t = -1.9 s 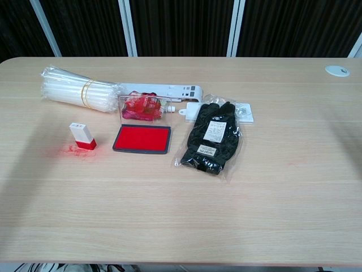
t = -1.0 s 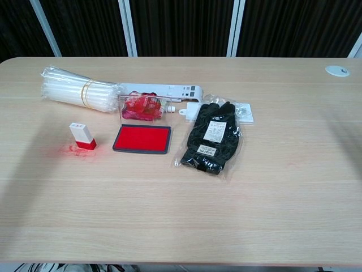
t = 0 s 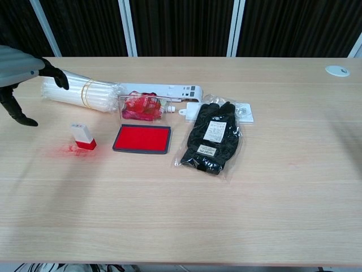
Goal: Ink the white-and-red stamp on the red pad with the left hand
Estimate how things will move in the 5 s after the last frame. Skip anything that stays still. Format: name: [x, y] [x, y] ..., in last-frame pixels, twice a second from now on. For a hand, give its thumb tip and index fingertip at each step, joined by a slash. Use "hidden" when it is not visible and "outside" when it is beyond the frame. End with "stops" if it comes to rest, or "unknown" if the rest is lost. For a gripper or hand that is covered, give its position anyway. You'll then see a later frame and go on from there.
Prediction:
white-and-red stamp: [83, 137] [83, 137] [83, 137] [83, 137] [83, 137] [83, 136] [89, 133] [112, 126] [128, 127] [134, 130] [135, 130]
left robot hand: [37, 124]/[67, 88] [57, 136]/[79, 111] [72, 142]/[87, 127] [77, 141]/[87, 131] [79, 140]/[88, 132] [82, 139]/[88, 132] [89, 135]/[94, 128] [113, 129]/[119, 121] [130, 130]/[136, 122] [136, 134]/[141, 126] [137, 135]/[143, 127]

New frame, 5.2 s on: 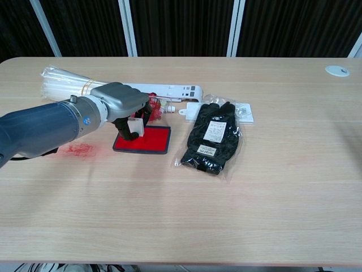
white-and-red stamp: [135, 130] [136, 128] [134, 129] [134, 130] [126, 121] [97, 117] [71, 133] [74, 140] [74, 140] [73, 139] [71, 139]
left robot hand: [137, 135]/[143, 126] [138, 131]/[144, 123] [136, 133]/[142, 125] [136, 134]/[142, 126] [129, 125]/[134, 116] [99, 121]/[105, 111] [74, 137]/[79, 128] [76, 143]/[81, 135] [76, 144]/[81, 135] [74, 143]/[80, 136] [70, 144]/[78, 136]

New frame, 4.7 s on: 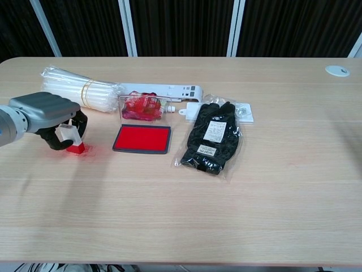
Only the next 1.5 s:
left robot hand: [72, 142]/[79, 137] [68, 145]/[77, 136] [59, 148]/[80, 120] outside

